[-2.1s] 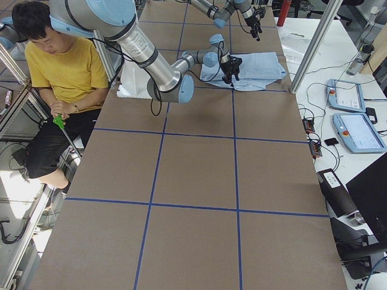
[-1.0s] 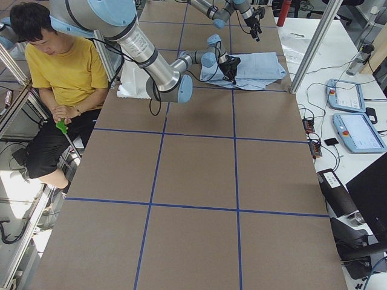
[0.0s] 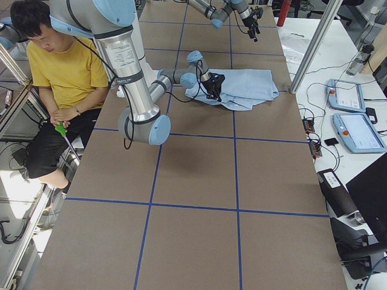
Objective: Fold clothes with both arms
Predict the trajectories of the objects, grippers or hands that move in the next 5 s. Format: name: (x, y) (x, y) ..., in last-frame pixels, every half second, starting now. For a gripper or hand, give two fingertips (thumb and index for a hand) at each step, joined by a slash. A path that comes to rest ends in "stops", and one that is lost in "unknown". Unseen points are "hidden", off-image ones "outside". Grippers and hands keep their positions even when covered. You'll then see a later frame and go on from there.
hand on the right: (53, 113)/(51, 120) (59, 121)/(59, 129) (62, 126)/(64, 134) (63, 125)/(67, 136) (64, 125)/(70, 138) (64, 124)/(70, 138) (64, 124)/(69, 137) stops
robot's left gripper: (259, 35)/(256, 42) (258, 34)/(255, 42) (257, 35)/(255, 42) (257, 35)/(254, 42) (257, 35)/(254, 42) (256, 35)/(254, 42) (257, 35)/(254, 42) (255, 37)/(252, 44) (248, 41)/(246, 47) (223, 53)/(219, 56) (204, 59)/(202, 61)
robot's right gripper: (220, 101)/(220, 101) (222, 95)/(219, 101) (227, 83)/(223, 91) (225, 84)/(221, 90) (223, 87)/(221, 91) (222, 89)/(220, 93) (223, 92)/(223, 94) (222, 106)/(224, 109) (218, 94)/(219, 100) (214, 89)/(213, 100) (209, 90)/(206, 102)

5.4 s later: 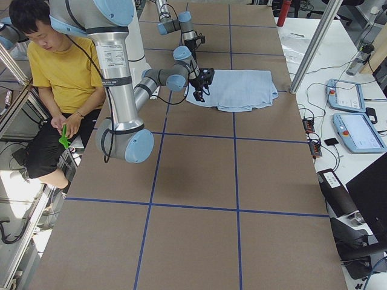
robot's left gripper: (196, 65)/(195, 68) (193, 68)/(193, 72) (191, 71)/(191, 73) stops
robot's right gripper: (207, 89)/(204, 102) (207, 89)/(203, 101) (207, 89)/(203, 101) (206, 89)/(203, 101) (203, 86)/(197, 98) (193, 83)/(184, 92) (192, 86)/(183, 93) (192, 88)/(185, 94) (192, 91)/(185, 96) (192, 91)/(186, 96) (190, 93)/(189, 93)

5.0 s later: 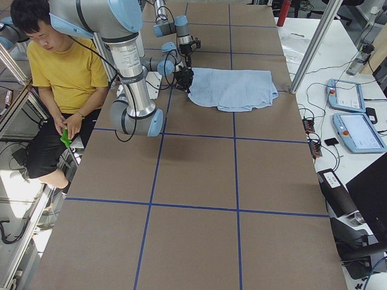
light blue shirt: (232, 89) (225, 88) (217, 87) (208, 86) (209, 86) (214, 87) (219, 88) stops
robot's left gripper: (191, 73)/(191, 73) (189, 68)/(189, 68) (181, 54)/(181, 54) (177, 47)/(177, 47) (194, 53)/(194, 53) (217, 56)/(217, 56) (232, 65)/(232, 65) (236, 69)/(236, 69) (238, 66)/(238, 68) (235, 47)/(231, 53) (223, 23)/(217, 29)
robot's right gripper: (190, 93)/(189, 94) (190, 87)/(190, 87) (178, 72)/(178, 72) (174, 68)/(174, 68) (194, 70)/(194, 70) (214, 75)/(214, 75) (228, 79)/(228, 79) (235, 86)/(235, 86) (240, 84)/(237, 88) (242, 84)/(238, 94) (238, 110)/(239, 123)

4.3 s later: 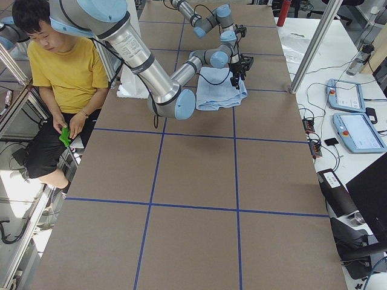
green-handled grabber stick: (74, 159) (73, 160) (73, 160) (72, 161) (71, 162) (70, 163) (69, 164) (67, 165) (61, 170) (50, 177) (19, 184)
hand on the left: (65, 126)/(61, 134) (65, 126)/(61, 133) (64, 126)/(60, 133) (63, 126)/(60, 132) (62, 126)/(59, 132) (61, 126)/(58, 132) (61, 126)/(57, 132) (60, 126)/(57, 132) (58, 126)/(55, 132) (56, 125)/(52, 131) (49, 124)/(46, 129)
hand on the right: (70, 126)/(70, 138) (71, 125)/(71, 137) (71, 124)/(71, 136) (71, 124)/(72, 136) (70, 124)/(72, 135) (70, 124)/(72, 134) (70, 124)/(72, 134) (70, 124)/(71, 134) (70, 124)/(71, 133) (70, 122)/(69, 131) (68, 117)/(62, 122)
robot's left gripper: (238, 57)/(236, 62) (227, 34)/(222, 40) (224, 7)/(217, 14) outside/(216, 0) outside outside outside outside outside outside outside
robot's right gripper: (243, 81)/(238, 89) (239, 94)/(238, 106) (233, 135)/(237, 151) (202, 174)/(204, 195) (192, 183)/(192, 205) (193, 186)/(194, 207) (193, 186)/(194, 208) (194, 186)/(194, 207) (191, 187)/(192, 208) stops

